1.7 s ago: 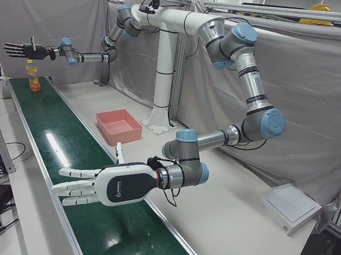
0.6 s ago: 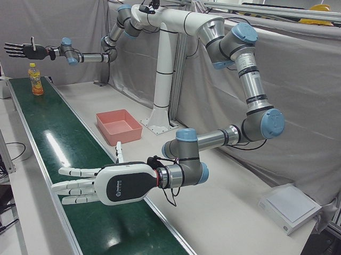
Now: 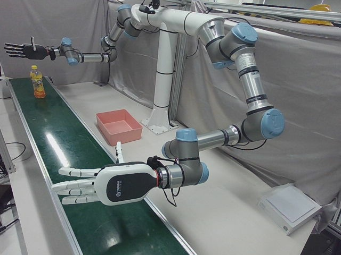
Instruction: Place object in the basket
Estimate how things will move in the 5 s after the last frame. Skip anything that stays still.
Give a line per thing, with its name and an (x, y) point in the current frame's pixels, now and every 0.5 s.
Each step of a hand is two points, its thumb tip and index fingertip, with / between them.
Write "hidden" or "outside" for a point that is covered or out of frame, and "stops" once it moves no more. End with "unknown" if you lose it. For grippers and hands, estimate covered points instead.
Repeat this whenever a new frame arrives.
orange drink bottle with yellow cap: (38, 83) (39, 85) (41, 87) (42, 90) (44, 92) (46, 95) (48, 97) (49, 100) (51, 102) (53, 105) (56, 109)
right robot hand: (119, 142)/(59, 171) (119, 142)/(59, 171) (119, 142)/(59, 171) (119, 142)/(59, 171) (120, 142)/(59, 171) (120, 142)/(59, 171) (119, 142)/(59, 171) (119, 142)/(59, 171) (119, 142)/(59, 171) (117, 141)/(57, 169) (106, 137)/(48, 162)

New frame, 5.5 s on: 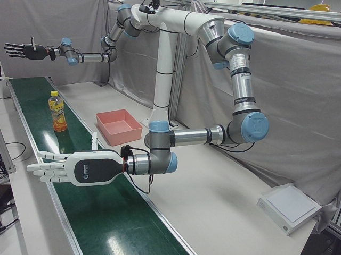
orange drink bottle with yellow cap: (58, 112) (60, 116) (63, 119) (65, 123) (67, 124) (69, 121) (75, 116) (86, 107) (97, 98) (103, 102) (106, 110)
right robot hand: (95, 133)/(38, 154) (89, 125)/(36, 143) (83, 118)/(33, 131) (81, 112)/(34, 123) (79, 109)/(40, 118) (76, 106)/(49, 113) (77, 102)/(59, 107) (88, 94)/(73, 97) (100, 87)/(87, 88) (107, 88)/(94, 88) (113, 92)/(97, 91)

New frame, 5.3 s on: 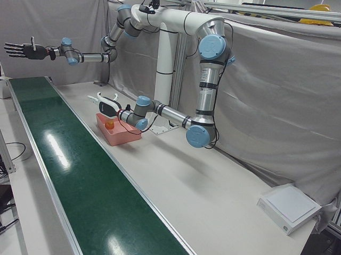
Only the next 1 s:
right robot hand: (116, 94)/(99, 93) (122, 91)/(96, 89) (126, 88)/(94, 87)

